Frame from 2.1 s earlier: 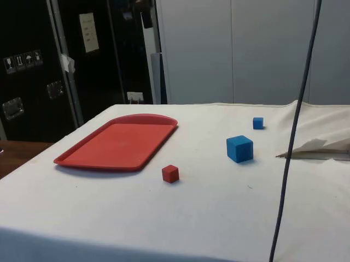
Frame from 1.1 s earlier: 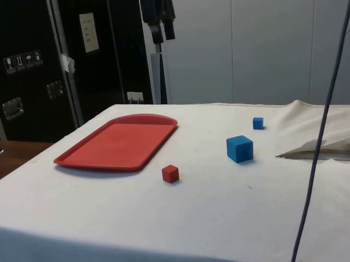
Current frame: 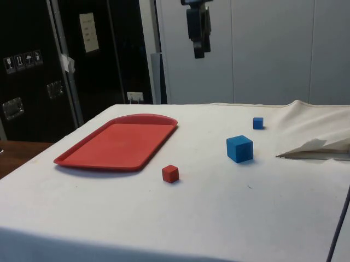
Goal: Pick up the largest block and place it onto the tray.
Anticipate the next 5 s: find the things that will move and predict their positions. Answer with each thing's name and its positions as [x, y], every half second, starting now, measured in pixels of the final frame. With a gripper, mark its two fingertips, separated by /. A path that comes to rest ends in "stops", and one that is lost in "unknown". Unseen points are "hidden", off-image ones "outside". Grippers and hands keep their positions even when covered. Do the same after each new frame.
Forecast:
black robot gripper: [200, 57]/[206, 51] [215, 73]/[220, 65] [223, 93]/[230, 84] [226, 112]/[236, 101] [229, 122]/[240, 113] [232, 133]/[244, 124] [233, 144]/[248, 134] [229, 149]/[248, 134] [228, 149]/[248, 135] [230, 151]/[249, 137] [231, 151]/[245, 138]

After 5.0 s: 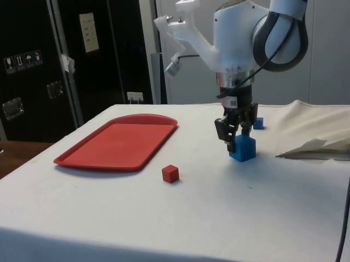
large blue block: [242, 148] [226, 139] [211, 130] [195, 121] [175, 115] [155, 109] [137, 106] [124, 106] [119, 113] [118, 125] [118, 137]
black robot gripper: [231, 151]/[245, 138] [215, 140]/[229, 128] [199, 128]/[214, 118] [183, 117]/[198, 108] [162, 111]/[178, 103] [142, 106]/[158, 98] [124, 104]/[141, 95] [112, 105]/[128, 96] [107, 112]/[122, 103] [105, 122]/[121, 112] [103, 132]/[123, 117]

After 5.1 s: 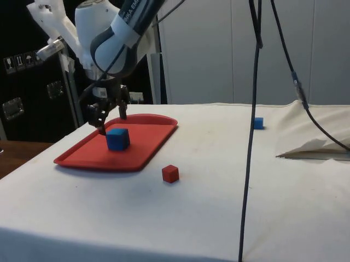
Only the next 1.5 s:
black robot gripper: [103, 134]/[124, 118] [101, 126]/[122, 111] [107, 115]/[127, 101] [113, 105]/[132, 92]

